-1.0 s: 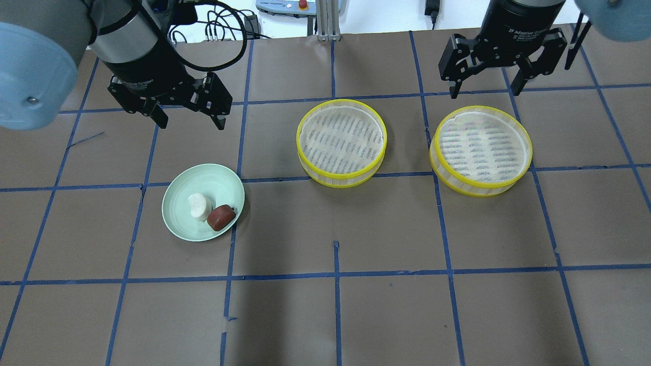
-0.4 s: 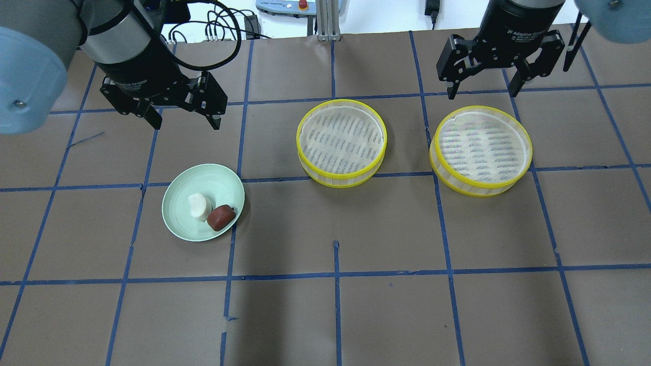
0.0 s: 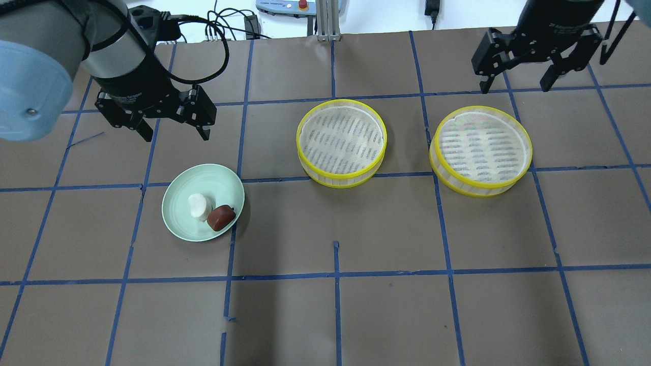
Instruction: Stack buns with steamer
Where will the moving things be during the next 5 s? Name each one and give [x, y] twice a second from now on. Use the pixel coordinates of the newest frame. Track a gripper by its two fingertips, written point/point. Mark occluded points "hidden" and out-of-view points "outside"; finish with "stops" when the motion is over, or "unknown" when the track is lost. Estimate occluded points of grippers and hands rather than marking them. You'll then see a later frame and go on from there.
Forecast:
white bun: [199, 206] [199, 206] [199, 206] [199, 206] [199, 206] [232, 182] [286, 140] [325, 123] [325, 140] [314, 149] [315, 144]
yellow steamer basket: [481, 150] [481, 150] [481, 150] [481, 150] [481, 150] [485, 146] [491, 139] [486, 123] [473, 112] [457, 110] [392, 105]
robot's left gripper: [155, 137]/[207, 136] [150, 172]/[194, 166] [173, 186]/[210, 180] [188, 205]/[215, 201] [195, 200]/[206, 198] [215, 155]/[218, 154] [303, 125]/[305, 122] [333, 127]/[338, 119] [323, 136]/[342, 105] [303, 139]/[327, 111] [226, 170]/[263, 165]
robot's right gripper: [481, 90]/[536, 89] [509, 94]/[558, 91] [517, 112]/[560, 108] [513, 138]/[551, 134] [512, 152]/[544, 150] [526, 151]/[531, 151] [538, 131]/[541, 131] [537, 116]/[540, 116] [521, 111]/[524, 111] [503, 105]/[506, 106] [443, 110]/[447, 111]

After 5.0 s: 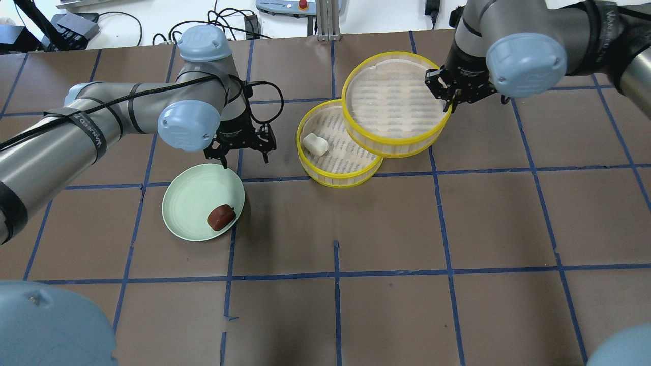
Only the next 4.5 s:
brown bun: [221, 217] [221, 217] [216, 218] [211, 217] [225, 195] [258, 157] [299, 113] [318, 100] [334, 99] [337, 98]
yellow steamer basket: [396, 104] [362, 116] [346, 123] [343, 125] stops
robot's left gripper: [230, 166]/[266, 159] [206, 205]/[243, 206] [197, 219]/[231, 219] [206, 216]/[221, 216] [219, 197]/[224, 197] [262, 154]/[265, 152] [303, 107]/[305, 103] [319, 98]/[320, 86] [311, 111]/[318, 71] [276, 128]/[295, 92]
robot's right gripper: [448, 109]/[452, 109] [401, 126]/[405, 127] [391, 129]/[394, 130] [390, 131]/[393, 132] [386, 134]/[389, 135] [385, 136]/[388, 137] [377, 130]/[404, 135] [422, 102]/[467, 108] [458, 89]/[516, 92] [461, 95]/[521, 96]

